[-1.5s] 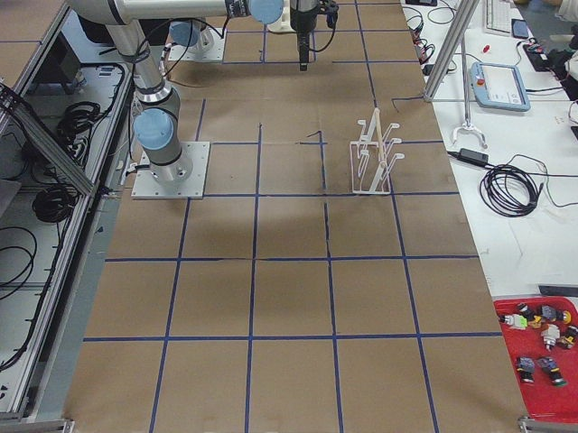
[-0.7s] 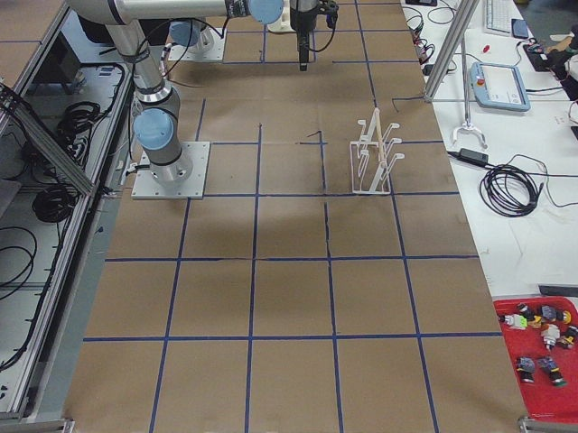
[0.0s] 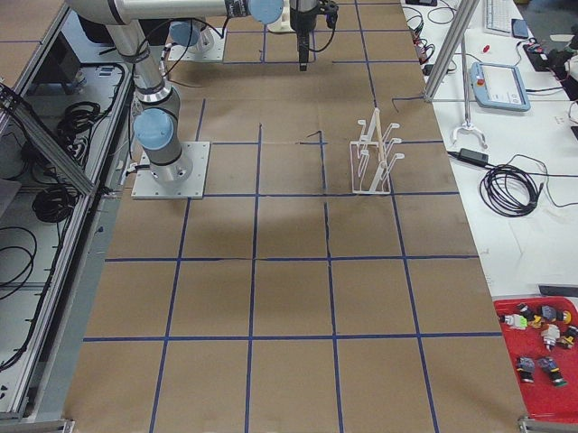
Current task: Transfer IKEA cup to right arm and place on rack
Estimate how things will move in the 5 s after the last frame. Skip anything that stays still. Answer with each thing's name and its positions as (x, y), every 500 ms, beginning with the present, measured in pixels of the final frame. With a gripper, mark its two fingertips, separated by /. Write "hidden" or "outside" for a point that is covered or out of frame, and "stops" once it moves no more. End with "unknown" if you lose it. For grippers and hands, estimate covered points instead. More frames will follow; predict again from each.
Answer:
robot's left gripper: outside outside outside outside outside/(311, 0) (307, 7)/(307, 17) (306, 13)/(306, 23) (306, 14)/(306, 23) (306, 16)/(306, 19) outside outside
robot's right gripper: (303, 53)/(303, 70) (303, 53)/(303, 70) (303, 53)/(303, 70) (303, 53)/(303, 70) (304, 51)/(304, 69) (316, 47)/(309, 67) (322, 43)/(307, 64) (321, 46)/(306, 68) (313, 42)/(303, 66) (310, 35)/(302, 60) (310, 34)/(302, 60)

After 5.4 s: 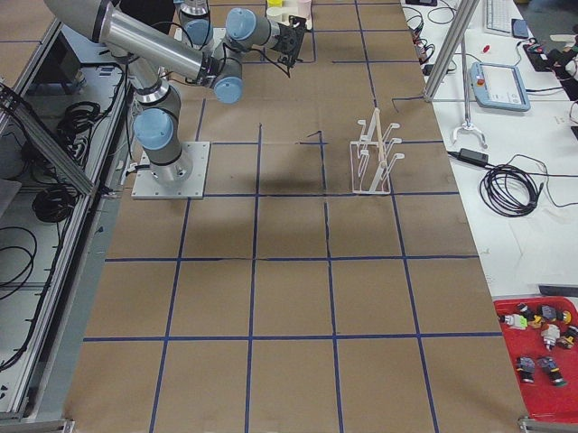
light blue cup: hidden hidden (351, 10) (345, 22) (338, 32) (333, 35) (328, 38) stops
robot's left gripper: outside outside (346, 9)/(345, 9) (337, 26)/(337, 26) (326, 35)/(326, 35) (321, 37)/(320, 37) stops
robot's right gripper: (311, 33)/(303, 59) (312, 34)/(303, 60) (314, 37)/(304, 62) (324, 38)/(311, 60) (333, 34)/(321, 55) (338, 38)/(325, 57) (337, 40)/(324, 59) (340, 38)/(326, 56) (341, 37)/(327, 55) stops

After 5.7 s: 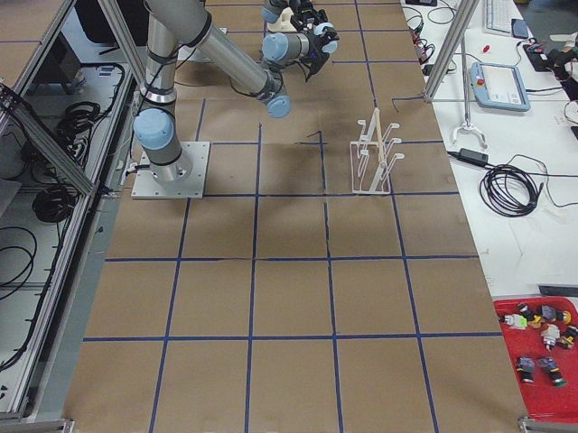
light blue cup: (326, 38) (331, 36) (337, 35) (349, 44) (364, 57) (381, 77) (398, 98) (403, 110) (398, 117) (394, 123) (393, 128)
robot's left gripper: (327, 34)/(316, 36) (333, 26)/(314, 31) (339, 12)/(322, 17) (355, 7)/(344, 12) (361, 11)/(358, 20) outside/(344, 9) outside outside outside outside (280, 2)/(279, 12)
robot's right gripper: (339, 39)/(329, 51) (339, 36)/(329, 49) (347, 33)/(338, 47) (365, 40)/(359, 58) (373, 48)/(373, 68) (385, 72)/(388, 89) (404, 89)/(409, 104) (416, 101)/(421, 116) (407, 109)/(412, 123) (402, 112)/(407, 126) (401, 108)/(407, 128)

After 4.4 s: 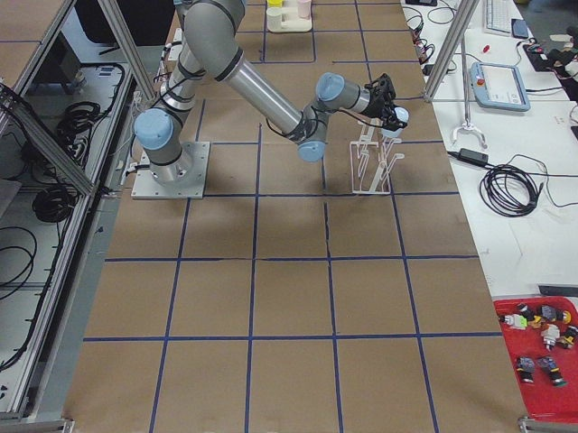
light blue cup: (395, 122) (393, 126) (392, 131) stops
robot's left gripper: outside outside/(280, 8) (278, 10)/(277, 20) (274, 13)/(273, 23) (274, 16)/(273, 20) (283, 10)/(283, 10) outside outside outside outside (342, 7)/(341, 7)
robot's right gripper: (402, 112)/(407, 126) (401, 109)/(407, 128) (402, 105)/(408, 125) (404, 86)/(411, 106) (395, 55)/(403, 75) (373, 38)/(376, 62) (363, 28)/(362, 55) (357, 29)/(352, 57) (351, 29)/(341, 55) (348, 27)/(336, 48) (346, 27)/(333, 45)

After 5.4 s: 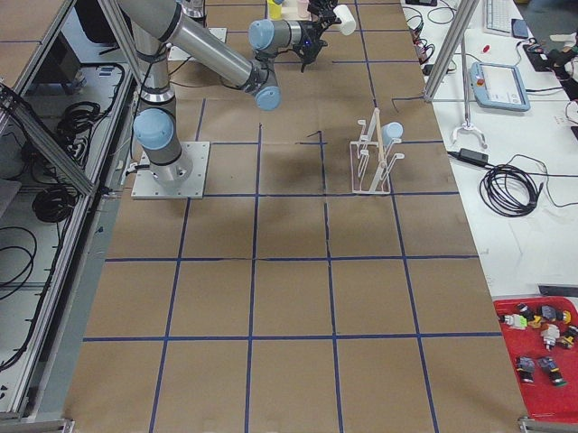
cream white cup: (344, 20) (341, 23) (341, 24) (340, 25) (340, 25) (340, 25) (340, 25) (340, 25) (341, 25) (349, 27) (356, 29)
robot's left gripper: (336, 21)/(336, 21) (331, 26)/(330, 26) (331, 27)/(330, 27) (331, 26)/(330, 27) (331, 26)/(331, 26) (331, 26)/(331, 26) (331, 26)/(331, 26) (332, 25)/(331, 25) (336, 24)/(327, 26) (343, 11)/(325, 16) outside/(334, 5)
robot's right gripper: (342, 23)/(329, 43) (341, 24)/(328, 45) (342, 24)/(329, 43) (345, 22)/(332, 42) (348, 20)/(336, 40) (349, 21)/(337, 40) (348, 21)/(337, 39) (348, 20)/(339, 36) (348, 19)/(339, 34) (348, 18)/(339, 33) (362, 20)/(353, 36)

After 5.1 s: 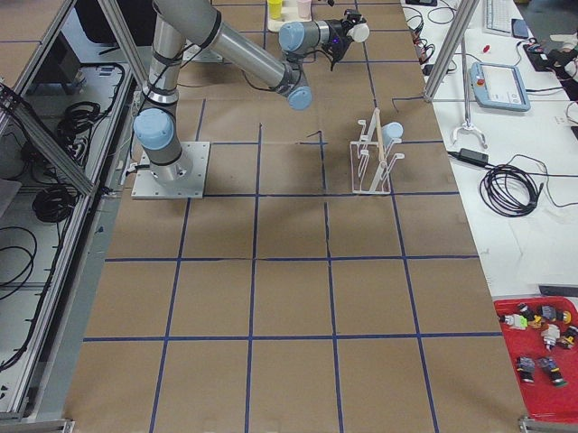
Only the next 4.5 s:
cream white cup: (358, 30) (375, 56) (393, 82) (409, 108) (409, 123) (410, 138) (409, 148) (405, 151) (401, 157) (396, 163)
robot's left gripper: outside/(338, 5) outside/(360, 2) outside/(353, 8) outside outside stops
robot's right gripper: (367, 23)/(358, 39) (381, 37)/(378, 58) (394, 62)/(398, 81) (411, 98)/(417, 116) (420, 125)/(426, 142) (415, 135)/(420, 152) (410, 140)/(415, 157) (406, 141)/(411, 158) (406, 139)/(411, 159) (408, 132)/(415, 155)

